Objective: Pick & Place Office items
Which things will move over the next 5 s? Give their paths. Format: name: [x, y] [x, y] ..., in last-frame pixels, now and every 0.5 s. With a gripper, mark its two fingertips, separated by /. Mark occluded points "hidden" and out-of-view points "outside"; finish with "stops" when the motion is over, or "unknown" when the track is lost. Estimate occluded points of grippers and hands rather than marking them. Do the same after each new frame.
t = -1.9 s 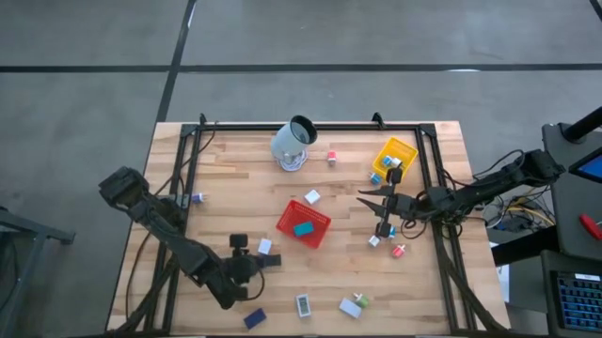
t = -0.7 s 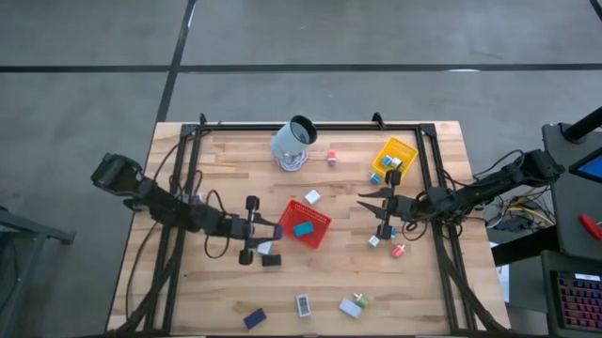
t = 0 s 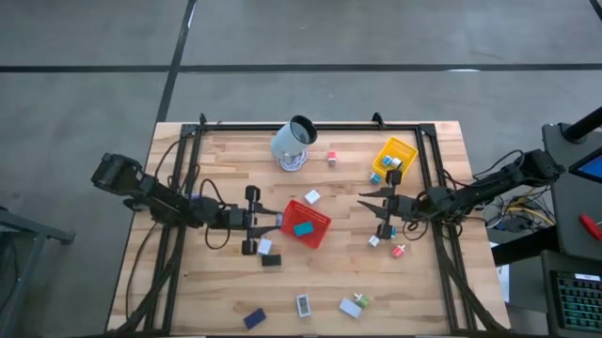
dark grey box with purple side: [279, 220] [293, 217] [302, 218] [304, 220] [303, 220] [302, 220] [301, 219] hidden hidden hidden hidden
robot's left gripper: [282, 216]/[282, 226] [295, 212]/[295, 222] [307, 214]/[306, 222] [309, 217]/[308, 226] [307, 218]/[306, 226] [304, 215]/[303, 223] [301, 214]/[300, 222] [301, 215]/[299, 223] [302, 217]/[300, 225] stops

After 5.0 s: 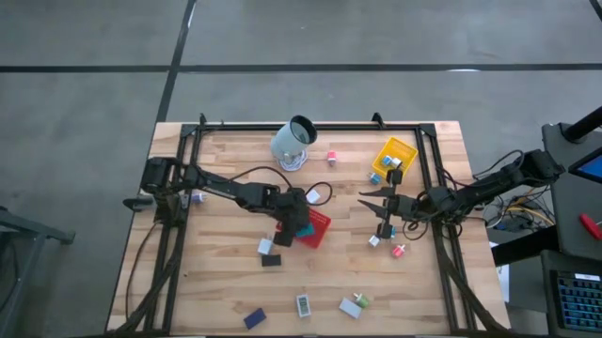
robot's left gripper: [304, 217]/[300, 229] [306, 215]/[303, 227] [297, 210]/[295, 223] [281, 229]/[278, 243] [280, 245]/[277, 258] [279, 246]/[277, 260] [278, 249]/[275, 264] [277, 251]/[274, 266] stops

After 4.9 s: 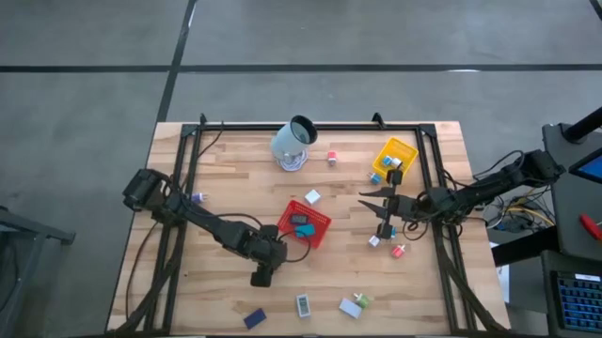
black box: hidden hidden hidden hidden [282, 267] [284, 262] [286, 256] [289, 250] [293, 228] [301, 220] [304, 219]
robot's left gripper: [277, 254]/[275, 269] [276, 256]/[275, 266] [276, 257]/[274, 267] [281, 261]/[278, 270] [287, 264]/[284, 273] [293, 263]/[290, 272] [296, 262]/[293, 272] [295, 246]/[293, 257] [297, 224]/[297, 235] [305, 211]/[305, 221] [313, 215]/[314, 224]

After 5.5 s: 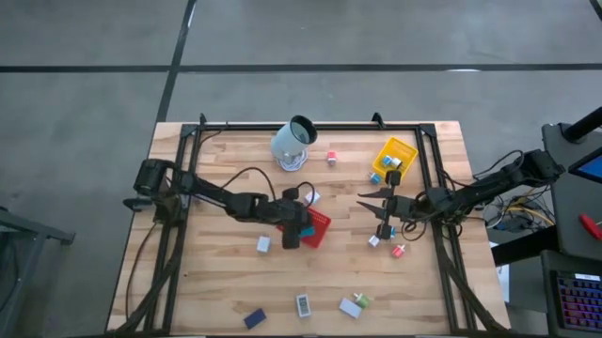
robot's left gripper: [310, 216]/[310, 225] [304, 216]/[304, 225] [303, 217]/[302, 226] [303, 217]/[303, 227] [307, 218]/[306, 228] [306, 219]/[304, 229] [304, 216]/[303, 229] [307, 214]/[305, 230] [313, 205]/[311, 222] [294, 188]/[293, 207] [262, 178]/[264, 196]

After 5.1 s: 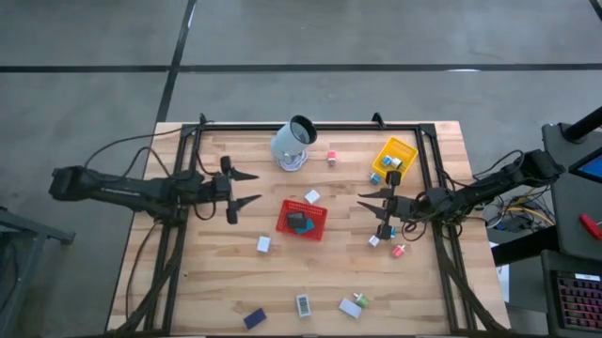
robot's left gripper: [259, 177]/[262, 195] [256, 176]/[259, 194] [255, 177]/[258, 194] [245, 176]/[250, 192] [227, 180]/[233, 195] [211, 189]/[214, 205] [204, 186]/[207, 201] [198, 186]/[204, 200] [194, 189]/[201, 203] stops

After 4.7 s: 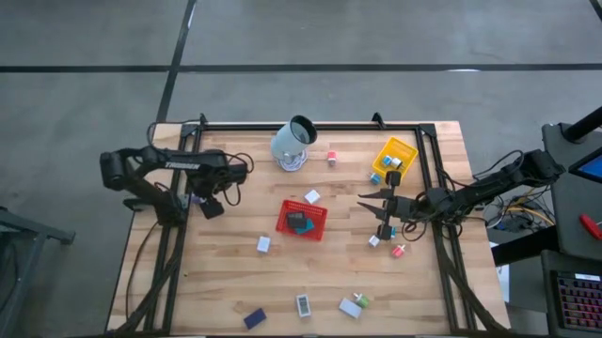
purple and white stamp: [198, 198] [198, 198] [198, 198] [199, 198] [200, 199] [204, 199] hidden hidden [245, 182] [270, 179] [284, 177]
robot's left gripper: [195, 193]/[201, 206] [193, 192]/[199, 205] [193, 193]/[199, 206] [195, 196]/[200, 207] [196, 198]/[199, 204] [198, 199]/[200, 205] [208, 197]/[211, 203] [218, 192]/[221, 198] [245, 182]/[247, 188] [275, 173]/[276, 181] [295, 179]/[295, 187]

